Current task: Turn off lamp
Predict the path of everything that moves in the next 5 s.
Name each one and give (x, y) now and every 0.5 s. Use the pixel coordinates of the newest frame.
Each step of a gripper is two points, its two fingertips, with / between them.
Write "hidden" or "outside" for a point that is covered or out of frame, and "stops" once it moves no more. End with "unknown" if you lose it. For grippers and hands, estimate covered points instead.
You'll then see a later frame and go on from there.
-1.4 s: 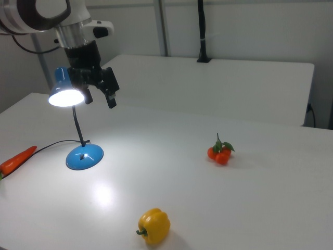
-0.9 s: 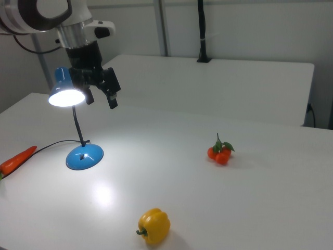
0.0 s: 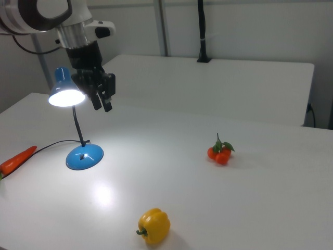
black robot gripper: (98, 109)/(108, 110) (101, 110)/(104, 110) (96, 123)/(99, 123) (91, 137)/(93, 137) (86, 151)/(88, 151) (84, 154)/(86, 154) (82, 158)/(84, 158) (81, 159)/(84, 159) (81, 159)/(83, 159) (82, 156)/(84, 156) (83, 152)/(86, 152)

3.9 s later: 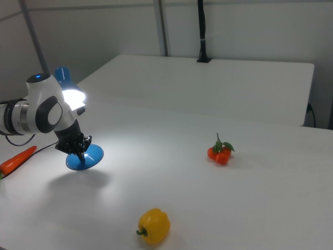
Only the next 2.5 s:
black robot gripper: (81, 160)/(83, 160) (82, 156)/(84, 156) (83, 153)/(85, 153) (85, 149)/(87, 149) (90, 132)/(98, 133) (95, 116)/(109, 118)

